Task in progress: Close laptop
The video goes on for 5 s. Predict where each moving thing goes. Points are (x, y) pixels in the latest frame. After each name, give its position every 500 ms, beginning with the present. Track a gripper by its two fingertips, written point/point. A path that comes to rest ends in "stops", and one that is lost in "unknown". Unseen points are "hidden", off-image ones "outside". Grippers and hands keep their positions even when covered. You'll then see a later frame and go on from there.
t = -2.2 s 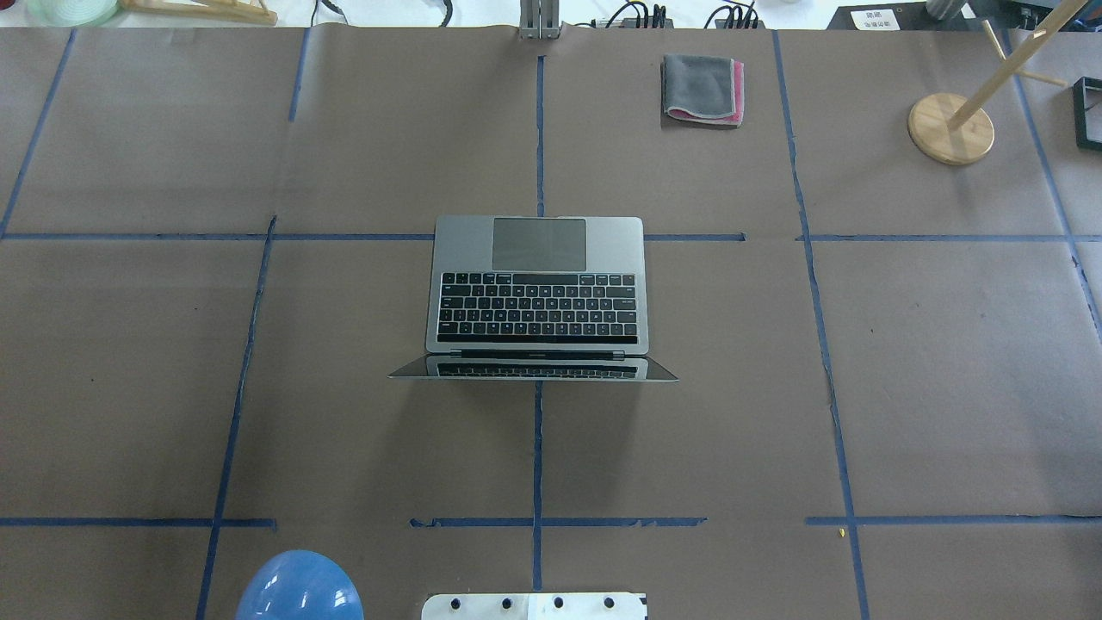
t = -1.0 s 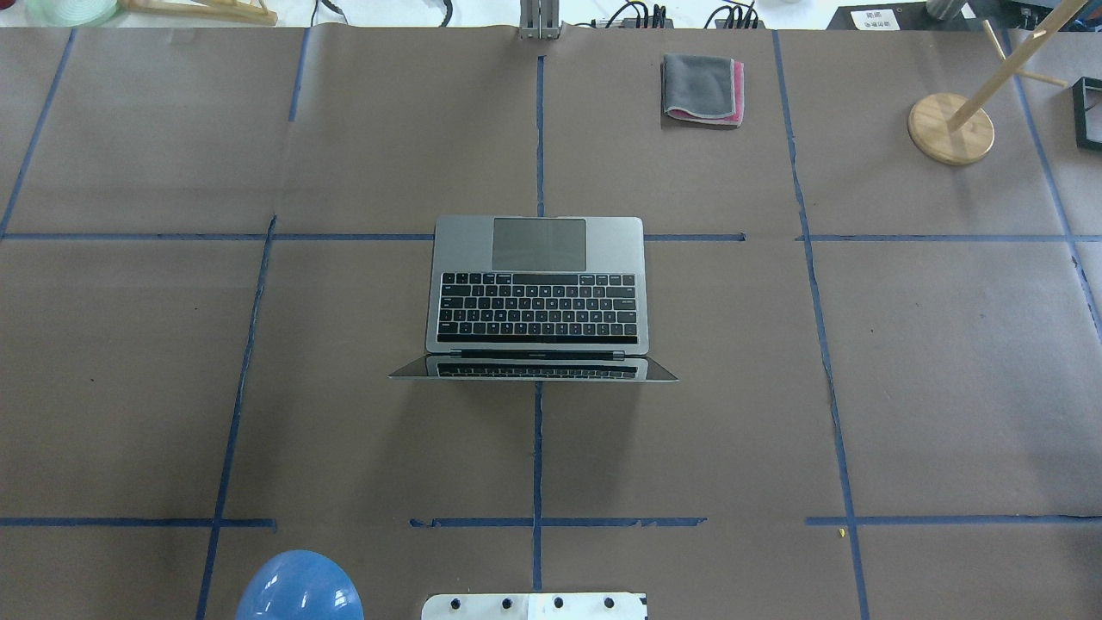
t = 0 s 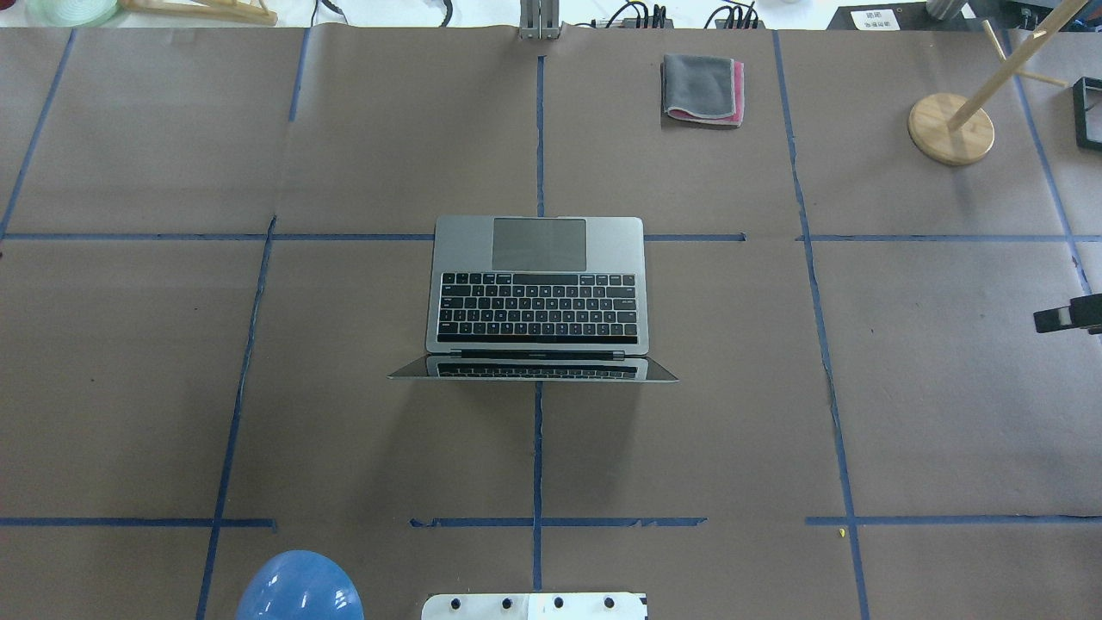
robot's left gripper: outside/(3, 264) (97, 328)/(141, 342) (201, 397)/(242, 406) (316, 430)/(345, 432) (400, 434)/(400, 434) (441, 428)/(441, 428) (438, 397)/(439, 397) (426, 354)/(427, 354) (428, 325)/(428, 325) (427, 322)/(428, 322) (441, 312)/(441, 312)
robot's right gripper: (1027, 325)/(1074, 325) (885, 379)/(929, 381) (776, 451)/(821, 450) (700, 470)/(720, 471) (635, 478)/(635, 478) (636, 452)/(636, 452) (649, 412)/(649, 412) (641, 387)/(641, 387) (638, 350)/(638, 350) (641, 302)/(641, 302) (648, 280)/(648, 280)

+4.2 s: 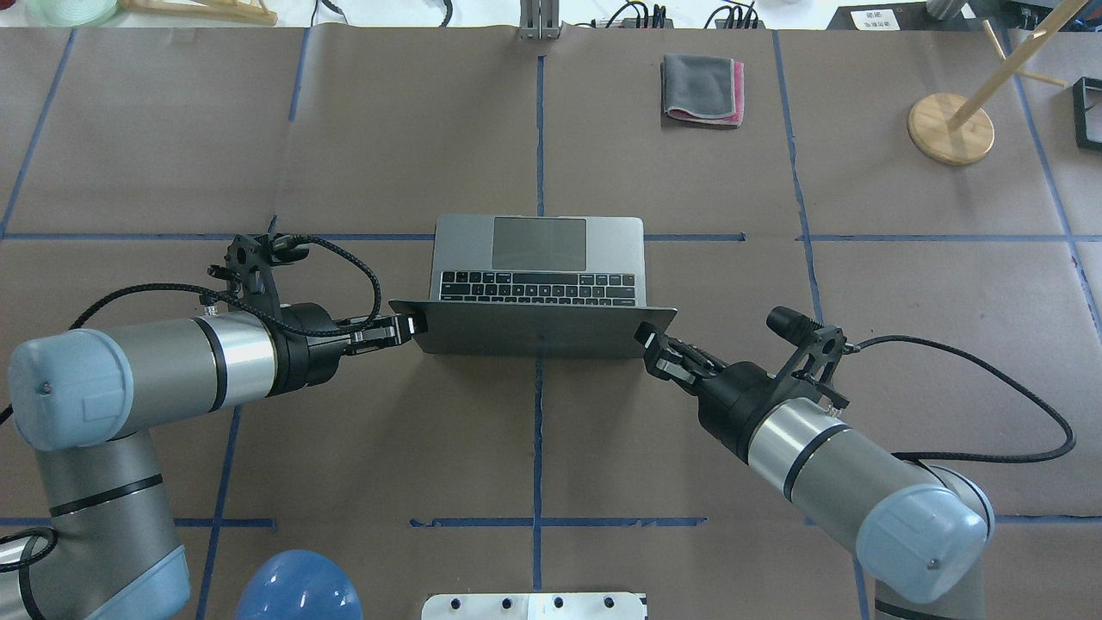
robot's left gripper: (427, 323)/(427, 322) (431, 320)/(431, 320) (445, 298)/(446, 298) (447, 270)/(447, 270) (454, 260)/(454, 260) (454, 269)/(454, 269) (446, 279)/(451, 278) (340, 295)/(397, 286) (146, 305)/(216, 317) outside outside
robot's right gripper: (639, 330)/(639, 330) (646, 292)/(646, 292) (644, 274)/(644, 274) (633, 270)/(633, 270) (620, 267)/(620, 267) (624, 280)/(624, 281) (631, 274)/(654, 282) (670, 267)/(736, 279) (807, 266)/(874, 262) (1021, 266)/(1085, 247) outside

